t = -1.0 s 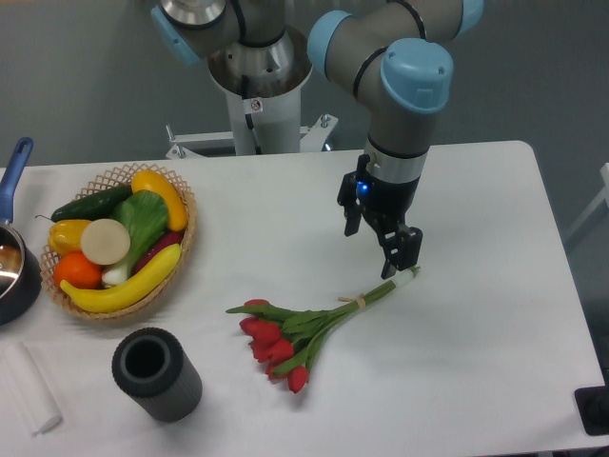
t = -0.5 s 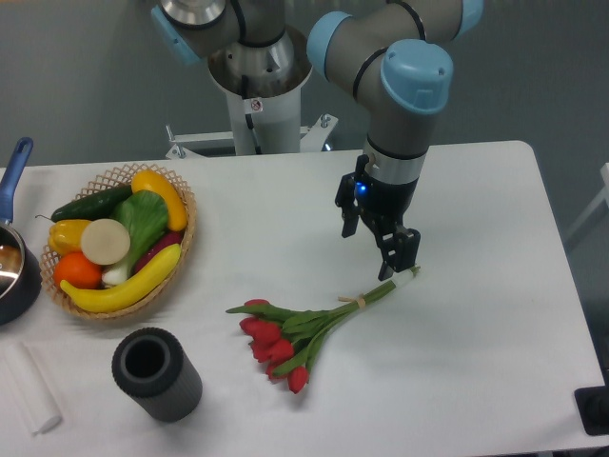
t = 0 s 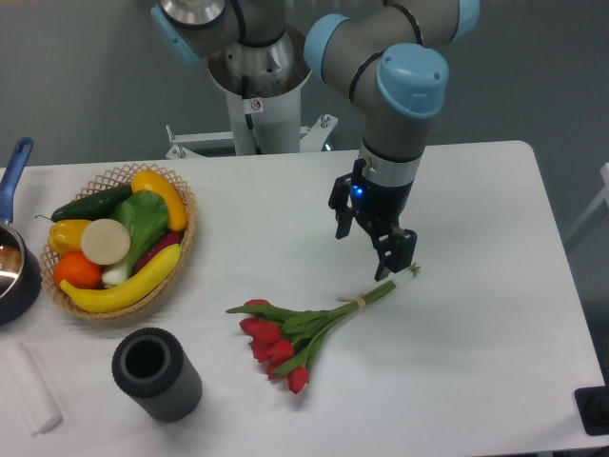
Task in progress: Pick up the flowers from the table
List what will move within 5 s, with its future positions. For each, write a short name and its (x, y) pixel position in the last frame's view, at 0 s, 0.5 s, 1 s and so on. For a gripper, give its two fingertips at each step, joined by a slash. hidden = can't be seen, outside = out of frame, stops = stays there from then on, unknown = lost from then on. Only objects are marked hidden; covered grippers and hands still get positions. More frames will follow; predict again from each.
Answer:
gripper: (378, 276)/(343, 237) (374, 288)/(332, 253) (351, 315)/(313, 279) (347, 321)/(308, 286) (352, 336)/(313, 302) (352, 338)/(313, 305) (352, 338)/(315, 305) (353, 332)/(320, 296) (346, 333)/(315, 299) (341, 332)/(318, 307) (333, 326)/(325, 318)

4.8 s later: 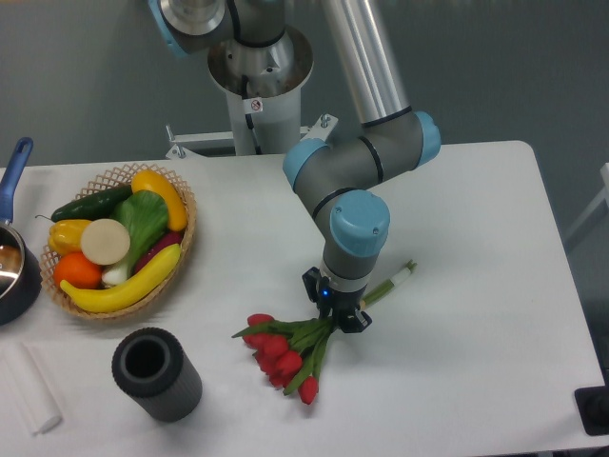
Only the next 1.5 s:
bouquet of red tulips: (308, 335) (310, 340) (303, 346) (296, 353)
gripper: (335, 327)/(323, 316) (333, 326)/(326, 319) (347, 344)/(339, 336) (325, 345)/(314, 337)

